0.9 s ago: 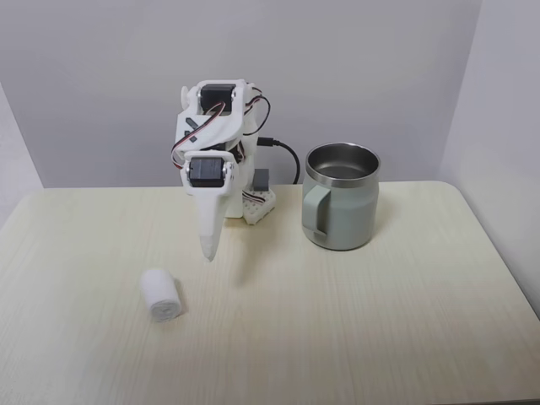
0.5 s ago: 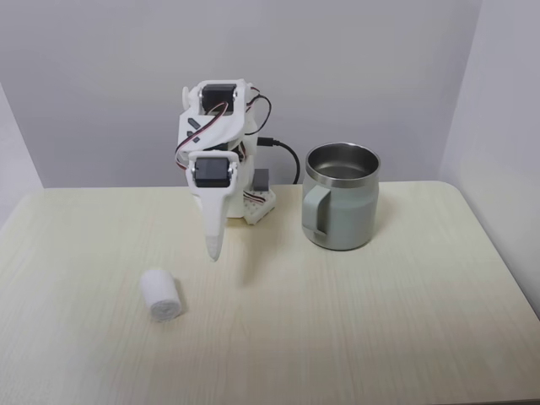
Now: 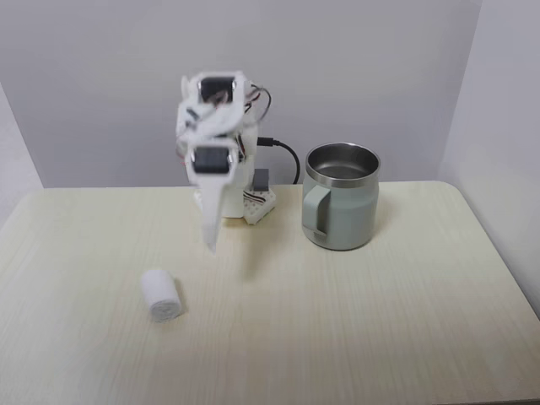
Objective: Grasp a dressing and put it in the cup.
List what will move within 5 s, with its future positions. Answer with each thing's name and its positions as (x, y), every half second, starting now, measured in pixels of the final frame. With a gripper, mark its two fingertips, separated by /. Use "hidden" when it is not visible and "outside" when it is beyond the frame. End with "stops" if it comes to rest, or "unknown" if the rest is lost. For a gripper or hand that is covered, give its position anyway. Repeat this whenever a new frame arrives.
white gauze roll: (161, 294) (161, 294) (161, 294) (167, 283) (174, 269) (181, 255) (272, 196) (334, 151) hidden hidden hidden
white robot gripper: (211, 248)/(213, 251) (169, 250)/(195, 253) (127, 252)/(177, 255) (132, 252)/(181, 253) (149, 251)/(191, 251) (166, 251)/(200, 249) (259, 199)/(289, 192) (322, 158)/(348, 147) (336, 150)/(363, 136) (334, 155)/(363, 139) (332, 159)/(364, 143)

